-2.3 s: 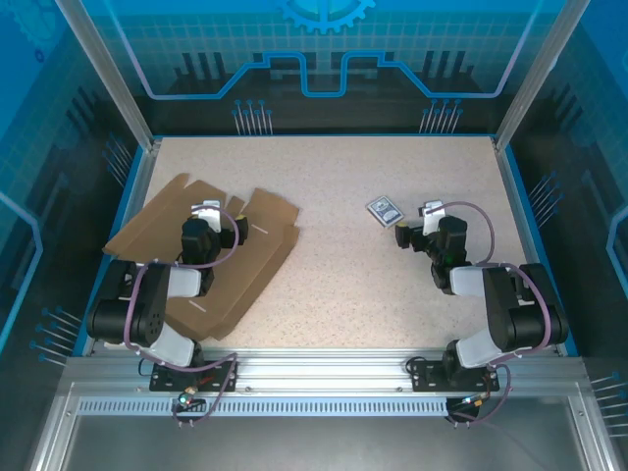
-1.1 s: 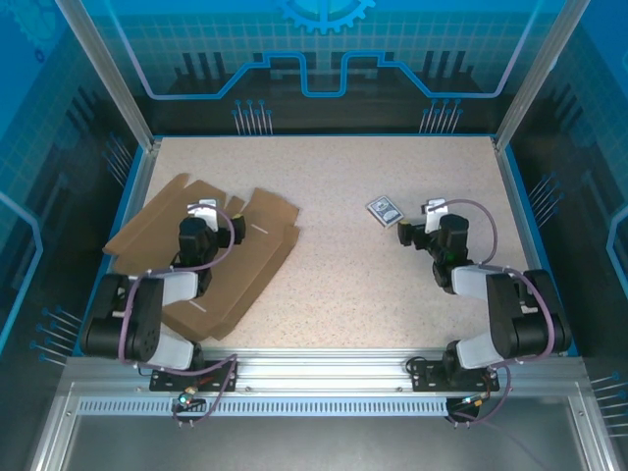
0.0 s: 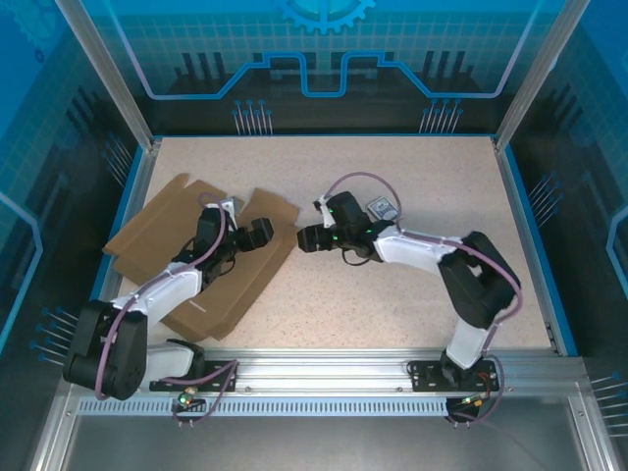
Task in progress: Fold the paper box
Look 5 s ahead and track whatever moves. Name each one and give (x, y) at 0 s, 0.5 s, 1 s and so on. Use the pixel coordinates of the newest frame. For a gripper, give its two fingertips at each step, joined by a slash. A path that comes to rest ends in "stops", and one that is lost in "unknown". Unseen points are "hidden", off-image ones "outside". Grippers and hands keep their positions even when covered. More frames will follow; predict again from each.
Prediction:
brown cardboard box blank: (204, 252) (213, 247) (223, 241) (265, 225) (279, 221) (273, 224) (273, 224) (277, 224) (281, 220) (282, 213) (285, 213)
robot's left gripper: (238, 232)/(267, 225) (228, 229)/(258, 222) (225, 222)/(256, 215) (259, 159)/(287, 167) (290, 137)/(310, 164) (294, 121)/(309, 155) (311, 132)/(314, 146) (311, 144)/(312, 144) (290, 132)/(290, 132) (284, 125)/(284, 125) (285, 124)/(285, 125)
robot's right gripper: (302, 238)/(323, 233) (289, 240)/(300, 240) (308, 222)/(309, 221) (354, 194)/(354, 194) (359, 188)/(359, 187) (356, 181)/(357, 180) (355, 178)/(355, 178) (357, 169)/(359, 166) (357, 194)/(373, 178) (350, 200)/(366, 184) (357, 186)/(362, 181)

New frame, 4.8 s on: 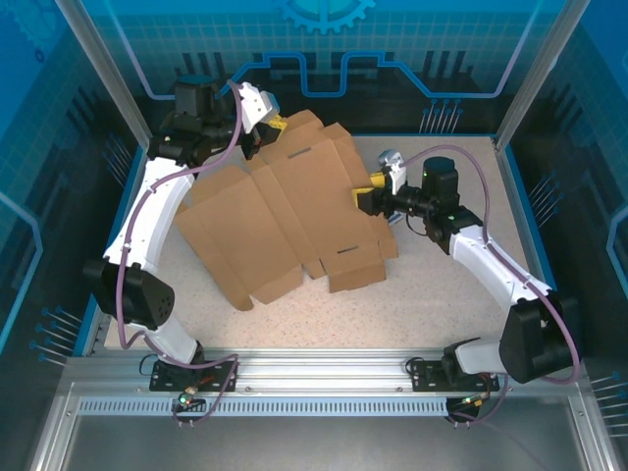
brown cardboard box blank: (285, 212) (285, 212) (285, 211) (286, 211) (286, 211) (291, 213) (299, 216) (299, 216) (297, 204) (293, 197) (295, 199)
robot's left gripper: (285, 125)/(285, 125) (285, 124)/(285, 125) (285, 124)/(285, 125) (285, 124)/(285, 124) (285, 123)/(285, 124) (285, 124)/(285, 124) (279, 118)/(289, 139) (281, 124)/(288, 144) (285, 131)/(285, 132) (281, 126)/(282, 127) (280, 127)/(281, 128)
robot's right gripper: (353, 192)/(363, 182) (357, 185)/(360, 182) (361, 190)/(365, 186) (362, 196)/(365, 192) (361, 190)/(365, 186) (363, 187)/(363, 187) (367, 188)/(367, 188) (369, 187)/(369, 186) (369, 175)/(369, 175) (363, 160)/(363, 160) (359, 157)/(359, 157)

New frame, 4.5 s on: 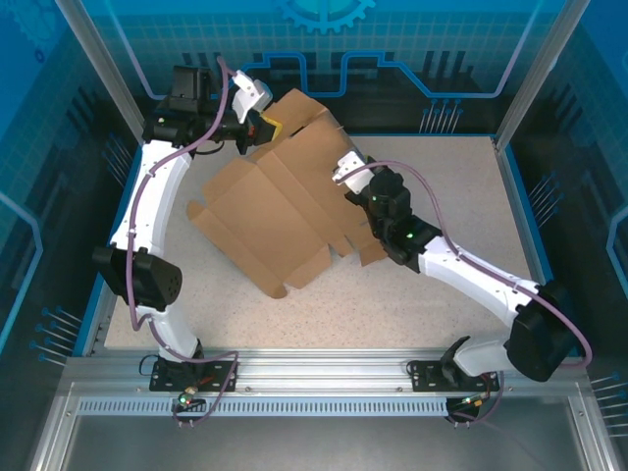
brown cardboard box blank: (292, 196) (295, 199) (298, 202) (304, 207) (316, 216) (320, 217) (318, 221) (315, 226) (309, 231) (302, 235) (303, 237)
robot's left gripper: (281, 127)/(282, 127) (280, 127)/(280, 128) (281, 129)/(282, 130) (280, 124)/(284, 131) (261, 113)/(278, 129) (283, 179)/(296, 182) (313, 221)/(325, 222) (311, 231)/(320, 231) (312, 227)/(320, 226) stops
robot's right gripper: (363, 160)/(363, 160) (359, 157)/(359, 157) (372, 165)/(373, 165) (371, 176)/(371, 176) (377, 190)/(377, 190) (380, 183)/(380, 183) (375, 188)/(375, 188) (373, 193)/(373, 193) (349, 184)/(350, 184) (315, 196)/(316, 196) (320, 193)/(321, 192)

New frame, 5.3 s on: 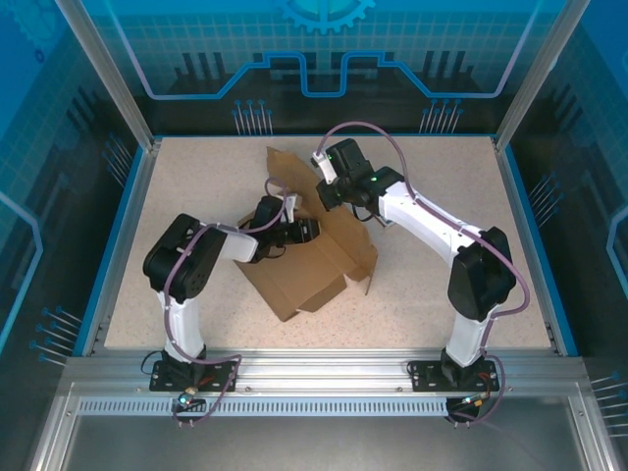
brown cardboard box blank: (305, 238) (314, 235) (321, 234) (323, 234) (325, 235) (329, 237) (330, 238) (330, 238) (329, 238) (327, 236) (323, 236)
robot's left gripper: (309, 229)/(319, 228) (297, 226)/(309, 224) (265, 221)/(277, 217) (259, 221)/(271, 216) (257, 221)/(272, 216) (270, 216)/(287, 212) (262, 216)/(290, 211) (270, 216)/(294, 211) (283, 204)/(301, 201) (285, 203)/(303, 201) (274, 205)/(293, 201)
robot's right gripper: (325, 190)/(325, 189) (339, 184)/(340, 183) (335, 177)/(335, 177) (333, 180)/(333, 179) (333, 182)/(334, 180) (346, 184)/(347, 182) (346, 185)/(347, 184) (346, 185)/(346, 185) (347, 187)/(347, 186) (346, 186)/(346, 185) (342, 188)/(342, 188)

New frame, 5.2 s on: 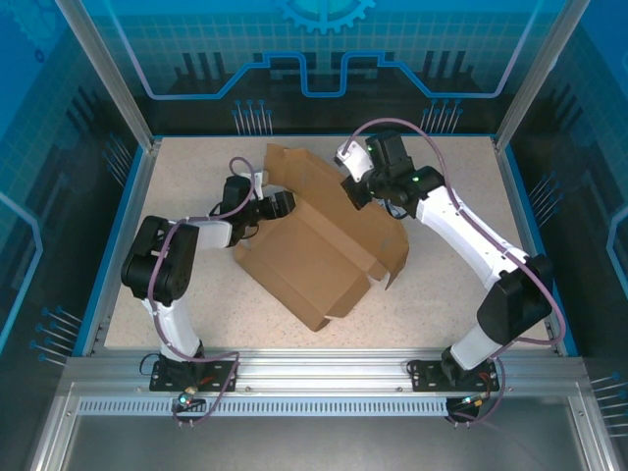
brown cardboard box blank: (322, 235) (320, 235) (318, 235) (316, 233) (311, 237) (311, 239) (310, 241) (310, 242) (307, 241) (315, 243) (337, 244)
robot's left gripper: (273, 202)/(292, 199) (281, 195)/(295, 194) (288, 204)/(300, 204) (294, 205)/(306, 206) (288, 198)/(302, 199) (275, 175)/(289, 176) (281, 152)/(293, 155) (292, 160)/(302, 163) (303, 167)/(312, 170) (293, 175)/(305, 179) (234, 170)/(254, 167)

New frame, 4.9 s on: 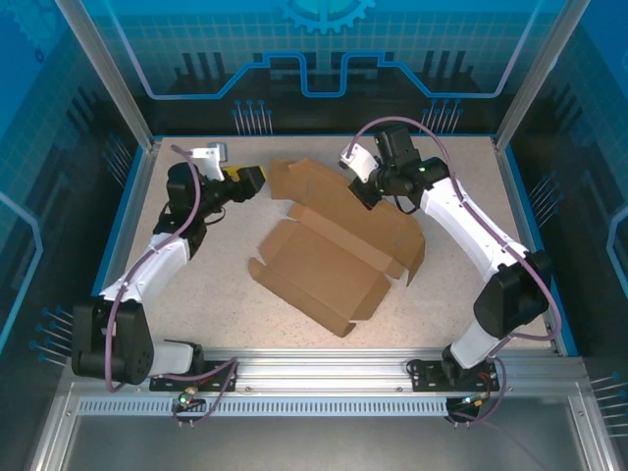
brown cardboard box blank: (337, 243) (338, 244) (337, 246) (337, 245) (333, 247) (331, 250) (328, 256) (327, 259) (328, 258) (331, 258) (334, 259)
robot's left gripper: (244, 168)/(263, 168) (223, 168)/(241, 160) (260, 173)/(275, 167) (270, 193)/(283, 188) (265, 194)/(280, 189) (266, 193)/(281, 187) (270, 196)/(284, 191) (270, 200)/(285, 194) (270, 195)/(285, 190) (274, 201)/(290, 198) (270, 203)/(287, 202)
robot's right gripper: (352, 187)/(353, 186) (349, 185)/(350, 185) (349, 186)/(350, 186) (352, 184)/(352, 184) (346, 189)/(346, 188) (345, 191)/(346, 190) (344, 192)/(345, 192) stops

